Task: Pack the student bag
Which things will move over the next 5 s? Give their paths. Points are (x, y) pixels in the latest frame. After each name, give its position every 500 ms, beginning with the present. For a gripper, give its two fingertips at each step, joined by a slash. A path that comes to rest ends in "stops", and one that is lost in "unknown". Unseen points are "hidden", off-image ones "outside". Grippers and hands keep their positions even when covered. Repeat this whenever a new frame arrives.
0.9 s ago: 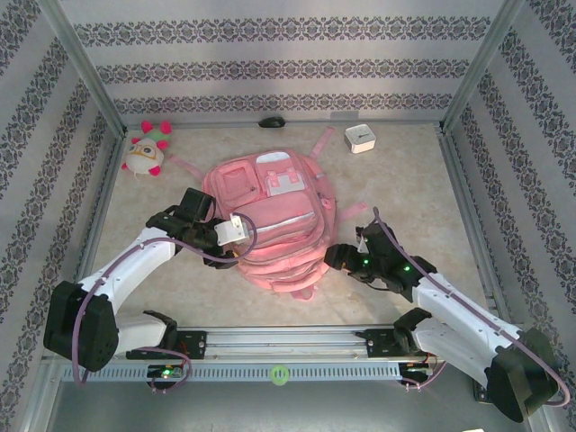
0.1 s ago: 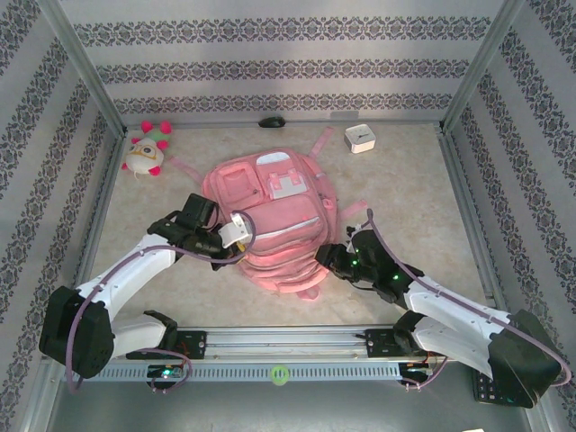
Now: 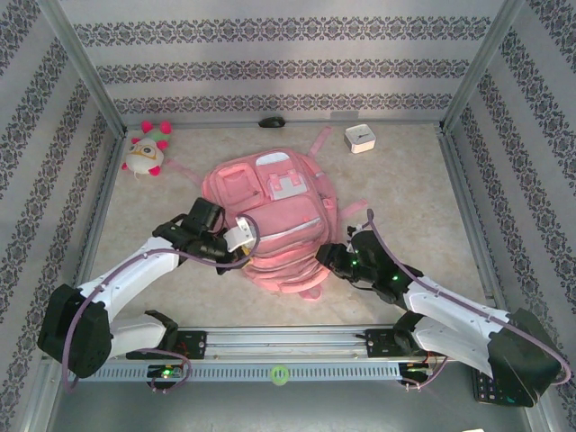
robot's left gripper: (251, 260)/(251, 260) (270, 260)/(273, 271) (255, 230)/(254, 255) (258, 240)/(251, 263) (260, 254)/(260, 256) (265, 249)/(265, 250) (264, 247)/(265, 248) (261, 244)/(261, 245) (276, 238)/(279, 266) (287, 247)/(288, 248) (287, 246)/(288, 248)
robot's right gripper: (315, 254)/(321, 259) (322, 232)/(328, 237) (301, 259)/(312, 254) (288, 270)/(297, 259) (280, 270)/(289, 257) (275, 275)/(284, 261) (280, 260)/(280, 260) (310, 248)/(310, 248) (312, 251)/(312, 251) (310, 251)/(312, 250) (307, 249)/(308, 249)

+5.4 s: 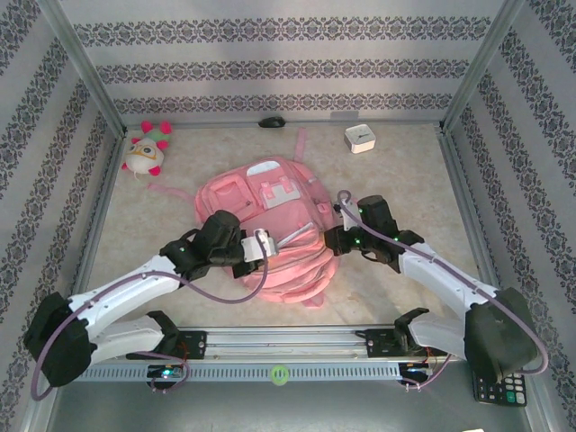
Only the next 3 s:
pink backpack: (271, 225) (268, 226) (265, 229) (257, 217) (257, 217) stops
robot's left gripper: (269, 254)/(269, 255) (290, 240)/(295, 266) (291, 253)/(291, 254) (266, 210)/(283, 239) (167, 200)/(202, 203) (165, 203)/(197, 202) (165, 200)/(196, 199)
robot's right gripper: (325, 236)/(325, 236) (315, 240)/(315, 240) (312, 233)/(313, 233) (338, 180)/(360, 181) (371, 215)/(401, 216) (369, 205)/(398, 204) (371, 196)/(401, 196)

